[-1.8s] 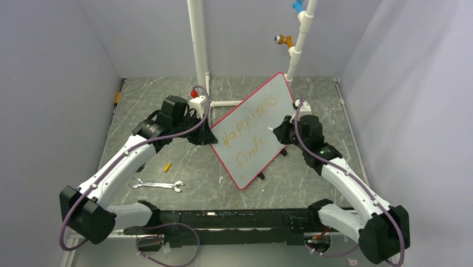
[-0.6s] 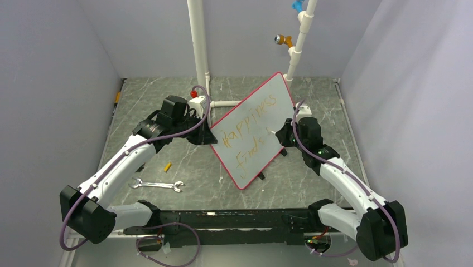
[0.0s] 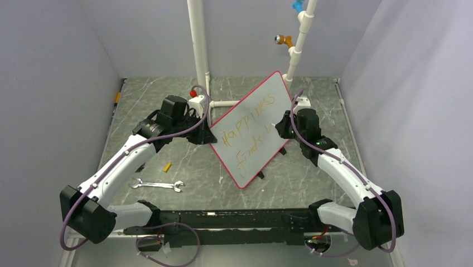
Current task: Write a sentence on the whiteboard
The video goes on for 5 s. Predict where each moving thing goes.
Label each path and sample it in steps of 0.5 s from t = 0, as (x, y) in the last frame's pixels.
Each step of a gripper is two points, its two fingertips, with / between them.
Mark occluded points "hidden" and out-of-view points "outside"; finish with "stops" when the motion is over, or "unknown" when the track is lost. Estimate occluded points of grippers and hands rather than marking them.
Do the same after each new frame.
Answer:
white marker: (282, 128) (280, 125) (282, 139) (280, 145) (281, 135) (285, 130) (285, 128) (284, 131) (286, 134) (287, 128) (286, 126)
robot's right gripper: (277, 126)/(278, 126) (275, 121)/(277, 121) (277, 137)/(278, 137) (276, 144)/(277, 144) (276, 133)/(277, 133) (281, 128)/(283, 128) (282, 126)/(283, 126) (280, 129)/(281, 129) (282, 135)/(283, 135) (282, 124)/(284, 124) (280, 123)/(281, 123)

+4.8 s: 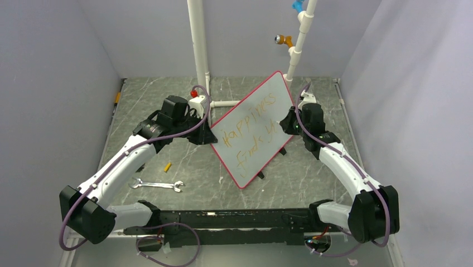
white marker: (286, 125) (284, 127) (286, 127) (290, 124) (290, 122) (290, 125) (292, 130) (292, 124) (291, 114) (290, 114) (291, 123)
robot's right gripper: (281, 123)/(282, 123) (279, 125)/(281, 125) (283, 123)/(284, 124) (285, 122)/(287, 122) (284, 119)/(286, 119) (285, 124)/(286, 124) (286, 128)/(288, 129) (287, 122)/(289, 122) (285, 110)/(286, 111) (284, 110)/(285, 110) (285, 121)/(286, 121)

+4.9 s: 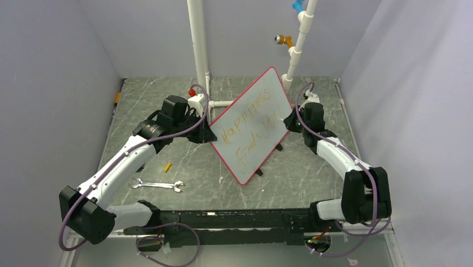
red-framed whiteboard: (253, 126) (253, 126) (253, 126) (253, 127) (254, 128) (254, 129) (251, 130) (251, 132) (253, 136) (256, 140) (254, 142)
white marker: (290, 122) (291, 123) (292, 124) (297, 123) (304, 122) stops
robot's left gripper: (214, 138)/(214, 138) (215, 138)/(215, 138) (215, 138)/(215, 138) (215, 138)/(216, 138) (215, 138)/(215, 138) (214, 139)/(214, 139) (214, 142)/(214, 142) (217, 152)/(217, 152) (219, 159)/(219, 159) (217, 159)/(219, 159) (215, 163)/(218, 164)
robot's right gripper: (285, 121)/(286, 121) (285, 121)/(287, 121) (287, 121)/(289, 122) (294, 124)/(295, 124) (303, 117)/(305, 117) stops

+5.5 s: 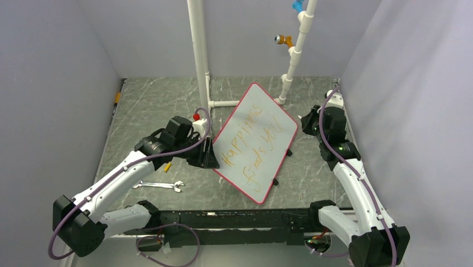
white marker: (307, 123) (307, 123) (307, 124) (306, 125) (304, 125) (303, 127) (303, 128) (303, 128) (303, 129) (300, 130) (291, 129)
robot's left gripper: (212, 164)/(219, 166) (205, 161)/(216, 165) (186, 152)/(202, 156) (167, 157)/(183, 157) (160, 163)/(174, 157) (164, 164)/(175, 158) (169, 165)/(176, 161) (174, 166)/(180, 163) (177, 166)/(181, 164) (182, 165)/(182, 165) (184, 157)/(184, 157)
robot's right gripper: (304, 119)/(305, 119) (304, 119)/(305, 119) (304, 119)/(305, 120) (302, 121)/(303, 121) (300, 121)/(302, 121) (299, 124)/(300, 124) (299, 124)/(301, 124) (299, 125)/(300, 125) (299, 125)/(300, 125) (298, 126)/(299, 126) (288, 129)/(289, 129)

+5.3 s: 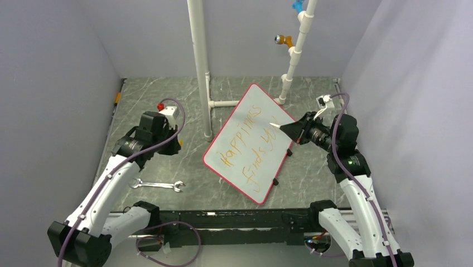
white marker: (285, 129) (269, 129) (252, 129) (242, 133) (235, 137) (231, 136) (228, 135) stops
yellow marker cap: (180, 144) (191, 141) (202, 138) (208, 142) stops
robot's left gripper: (180, 147)/(180, 147) (181, 144)/(181, 144) (200, 140)/(200, 140) (205, 144)/(205, 144) stops
robot's right gripper: (282, 126)/(283, 126) (274, 124)/(275, 124) (250, 127)/(250, 126) (238, 132)/(238, 131) (230, 137)/(231, 136) (226, 134)/(227, 134) (223, 133)/(224, 133) stops

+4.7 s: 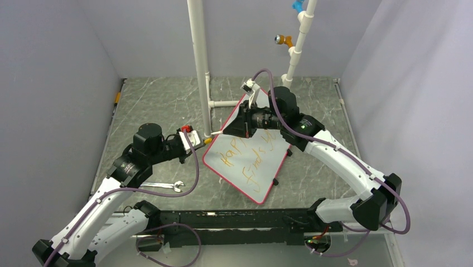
robot's right gripper: (224, 131)/(224, 130) (222, 133)/(223, 132) (222, 134)/(223, 134) (223, 134)/(224, 133) (223, 135)/(224, 135) (222, 136)/(223, 135) (217, 134)/(218, 133) (217, 136)/(217, 135) stops

